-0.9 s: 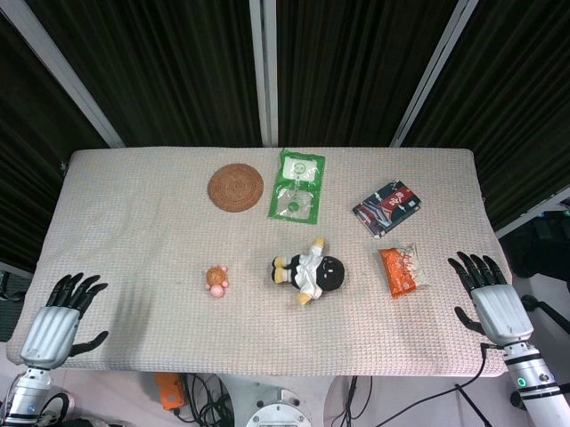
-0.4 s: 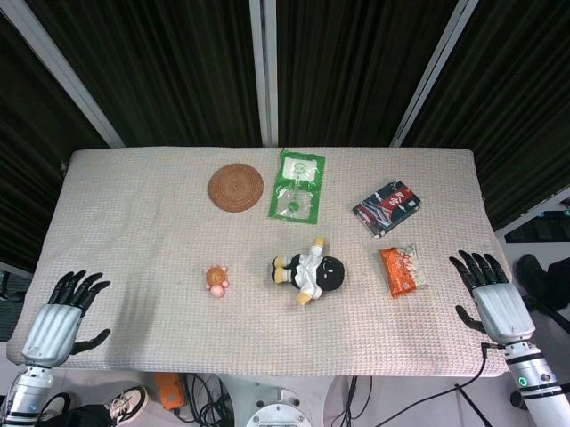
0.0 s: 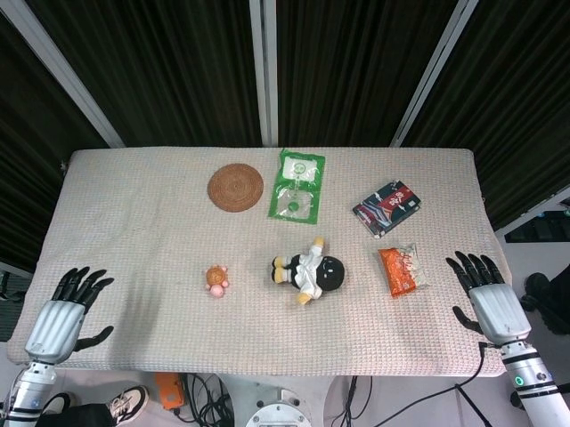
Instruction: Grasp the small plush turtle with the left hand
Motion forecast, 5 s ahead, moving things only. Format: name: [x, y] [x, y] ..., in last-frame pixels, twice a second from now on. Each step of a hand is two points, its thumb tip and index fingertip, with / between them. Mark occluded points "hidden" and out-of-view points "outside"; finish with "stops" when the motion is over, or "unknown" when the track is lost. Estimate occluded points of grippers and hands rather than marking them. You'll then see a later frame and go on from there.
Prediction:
left robot hand: [112, 327]/[114, 279] [147, 320]/[159, 274] [196, 308]/[217, 269] [210, 295]/[230, 263] [211, 293]/[223, 271] [212, 292]/[218, 279] [213, 293]/[225, 272] [217, 295]/[223, 280] [218, 295]/[220, 284] [219, 294]/[235, 268] [218, 294]/[222, 281]
right robot hand: [453, 307]/[446, 258] [456, 306]/[449, 257] [460, 305]/[454, 256] [467, 303]/[462, 254] [467, 303]/[462, 254] [468, 303]/[463, 254] stops

